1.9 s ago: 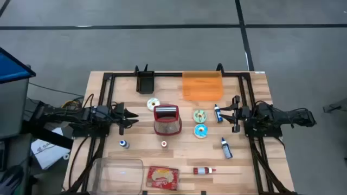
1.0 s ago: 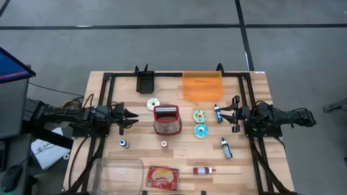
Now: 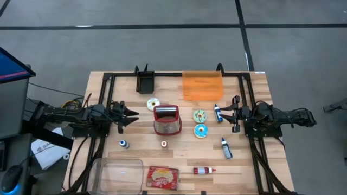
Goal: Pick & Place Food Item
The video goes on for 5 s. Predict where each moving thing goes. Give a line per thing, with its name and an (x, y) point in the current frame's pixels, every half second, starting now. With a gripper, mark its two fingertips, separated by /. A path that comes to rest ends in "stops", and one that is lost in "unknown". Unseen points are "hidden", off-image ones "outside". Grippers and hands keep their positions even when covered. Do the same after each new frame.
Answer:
blue food coloring bottle: (219, 114) (219, 114) (219, 114) (219, 114) (219, 114) (219, 114) (219, 114) (219, 114) hidden (217, 114) (212, 121)
robot's left gripper: (139, 114)/(139, 118) (135, 106)/(133, 107) (124, 95)/(121, 97) (131, 101)/(128, 102) (126, 99)/(123, 102) (128, 98)/(123, 102) (128, 98)/(123, 102) (128, 98)/(123, 102) (128, 98)/(122, 102) (128, 98)/(122, 102) (130, 103)/(124, 107)
robot's right gripper: (219, 114)/(219, 109) (219, 114)/(219, 109) (223, 110)/(222, 106) (235, 94)/(232, 93) (233, 92)/(231, 91) (229, 104)/(232, 103) (219, 119)/(226, 117) (218, 120)/(226, 119) (216, 121)/(224, 120) (216, 119)/(220, 118) (211, 129)/(214, 129)

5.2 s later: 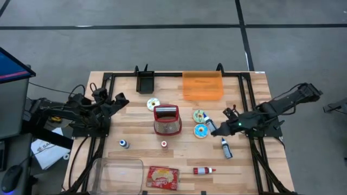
blue food coloring bottle: (210, 124) (204, 150) (185, 155) (180, 153) (175, 150) (170, 148) (170, 148) (171, 151) (170, 145) (146, 127) (129, 154)
robot's left gripper: (130, 102)/(123, 107) (148, 112)/(144, 121) (165, 132)/(159, 146) (168, 140)/(160, 155) (168, 138)/(160, 153) (168, 139)/(161, 152) (167, 140)/(162, 151) (167, 142)/(163, 148) (163, 135)/(160, 142) (140, 122)/(138, 128) (115, 158)/(113, 163)
robot's right gripper: (211, 135)/(213, 134) (210, 162)/(210, 161) (192, 168)/(191, 168) (182, 163)/(181, 164) (180, 163)/(178, 163) (178, 159)/(176, 159) (177, 159)/(176, 160) (178, 161)/(176, 161) (178, 163)/(176, 162) (187, 175)/(189, 172) (194, 178)/(199, 174)

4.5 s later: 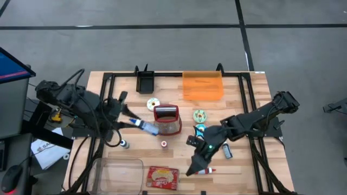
blue food coloring bottle: (146, 127) (129, 154) (115, 177) hidden hidden hidden hidden (110, 171) stops
robot's left gripper: (140, 122)/(138, 128) (115, 158)/(113, 163) (109, 168)/(111, 173) (99, 165)/(103, 168) (105, 165)/(108, 168) (104, 166)/(108, 169) (101, 165)/(107, 171) (111, 156)/(114, 162) (120, 140)/(122, 151) (121, 138)/(122, 148) (123, 139)/(124, 149)
robot's right gripper: (187, 175)/(189, 172) (194, 178)/(199, 174) (200, 184)/(204, 178) (208, 190)/(212, 183) (211, 193)/(215, 186) outside/(216, 189) outside/(216, 189) (210, 192)/(214, 186) (211, 192)/(215, 185) (210, 189)/(215, 183) (211, 185)/(216, 179)

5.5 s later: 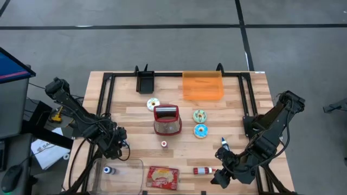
blue food coloring bottle: (125, 144) (125, 146) (123, 159) (114, 181) (110, 185) (109, 183) (109, 182) stops
robot's left gripper: (124, 141)/(124, 145) (126, 142)/(127, 146) (122, 155)/(122, 160) (114, 181)/(115, 186) (103, 184)/(105, 187) (103, 182)/(106, 186) (105, 181)/(108, 184) (106, 179)/(109, 182) (105, 179)/(109, 183) (102, 181)/(105, 185) (104, 178)/(107, 183)

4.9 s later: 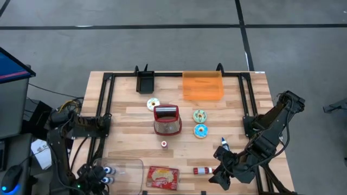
blue food coloring bottle: (227, 149) (227, 149) hidden (227, 149) (227, 149) (227, 149) (223, 154) (208, 174) (199, 174) (191, 172) (183, 169)
robot's left gripper: (102, 179)/(105, 183) (120, 169)/(122, 174) (137, 137)/(137, 143) (131, 129)/(132, 135) (132, 130)/(132, 136) (133, 130)/(133, 136) (133, 130)/(133, 136) (142, 142)/(142, 149) (173, 158)/(170, 166) (177, 158)/(172, 171) (177, 160)/(172, 173)
robot's right gripper: (210, 181)/(213, 174) (208, 178)/(211, 171) (211, 156)/(217, 152) (228, 155)/(237, 152) (228, 156)/(236, 154) (225, 155)/(233, 154) (222, 160)/(226, 159) (213, 186)/(214, 182) (209, 190)/(207, 187) (200, 192)/(198, 189) (191, 181)/(189, 178)

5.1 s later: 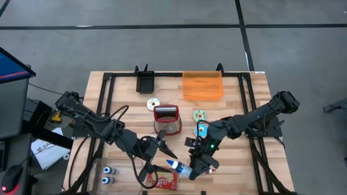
blue food coloring bottle: (182, 168) (181, 168) (180, 167) (176, 165) (155, 152) (120, 175) hidden hidden hidden hidden hidden
robot's left gripper: (178, 158)/(173, 171) (178, 159)/(173, 172) (176, 161)/(174, 168) (172, 158)/(170, 165) (151, 147)/(149, 152) (120, 171)/(119, 176) (118, 173)/(120, 178) (119, 169)/(121, 173) stops
robot's right gripper: (190, 180)/(188, 178) (187, 176)/(185, 174) (187, 176)/(185, 174) (189, 180)/(185, 176) (197, 188)/(196, 182) (203, 193)/(203, 185) (204, 194)/(205, 187) outside/(207, 188) outside/(210, 191) stops

